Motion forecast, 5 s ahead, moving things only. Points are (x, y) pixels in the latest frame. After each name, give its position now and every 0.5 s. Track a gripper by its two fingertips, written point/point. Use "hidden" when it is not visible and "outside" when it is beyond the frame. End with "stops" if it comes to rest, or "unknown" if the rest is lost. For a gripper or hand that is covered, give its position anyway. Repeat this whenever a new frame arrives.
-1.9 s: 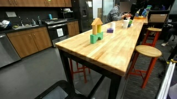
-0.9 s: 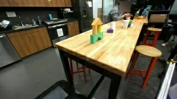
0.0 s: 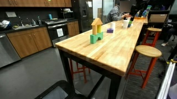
gripper: (139, 18)/(131, 21) (135, 24)/(128, 28) (130, 24)/(123, 28) (128, 24)/(121, 27) (127, 19)/(120, 22) (125, 10)/(118, 13) (122, 4)/(116, 7) (117, 11)/(111, 14) (111, 12)/(105, 15) (110, 15)/(105, 18) (111, 18)/(106, 20)

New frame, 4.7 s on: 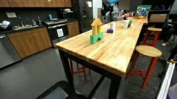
gripper: (111, 16)/(105, 19) (112, 19)/(106, 21) (112, 22)/(106, 24) (111, 24)/(105, 26) (110, 24)/(105, 26) (111, 26)/(107, 28) (111, 26)/(108, 29) (111, 26)/(108, 29) (111, 28)/(109, 31) (110, 28)/(108, 31) (112, 29)/(109, 32)

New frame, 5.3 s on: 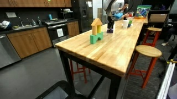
purple block: (110, 31) (110, 31) (110, 31) (110, 31) (110, 31) (110, 31) (109, 31) (109, 30) (109, 26) (109, 21) (110, 16)
gripper: (112, 29)/(109, 31) (111, 28)/(109, 31) (110, 28)/(109, 31) (110, 29)/(109, 32) (110, 31)/(109, 34) (110, 31)/(109, 34) (109, 31)/(109, 32) (109, 30)/(109, 30) (107, 26)/(107, 26) (106, 21)/(105, 21) (109, 14)/(108, 14)

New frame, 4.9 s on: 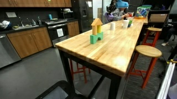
purple block: (109, 16) (113, 15) (113, 19) (110, 25) (112, 25) (110, 25) (106, 28) (106, 28) (108, 28) (112, 28) (115, 29)
gripper: (109, 15)/(107, 15) (113, 14)/(111, 15) (112, 16)/(110, 16) (108, 25)/(106, 25) (111, 24)/(109, 24) (110, 23)/(108, 23) (104, 27)/(102, 27) (103, 27)/(102, 27) (106, 27)/(105, 27) (113, 27)/(111, 28) (115, 28)/(114, 28)

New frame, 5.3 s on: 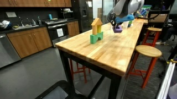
gripper: (116, 28)/(114, 29) (116, 29)/(114, 29) (116, 28)/(114, 29) (116, 30)/(114, 30) (116, 30)/(115, 30) (116, 31)/(114, 31) (114, 29)/(112, 29) (113, 28)/(111, 28) (112, 25)/(110, 25) (111, 24)/(109, 24) (109, 22)/(107, 22)

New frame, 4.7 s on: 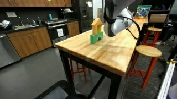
gripper: (111, 24)/(109, 24) (109, 20)/(107, 20) (106, 19)/(104, 19) (106, 20)/(104, 20) (114, 23)/(112, 24) (118, 22)/(116, 23) (116, 21)/(114, 22) (117, 25)/(115, 25) (118, 26)/(116, 26) (116, 24)/(115, 24) (112, 21)/(110, 22)

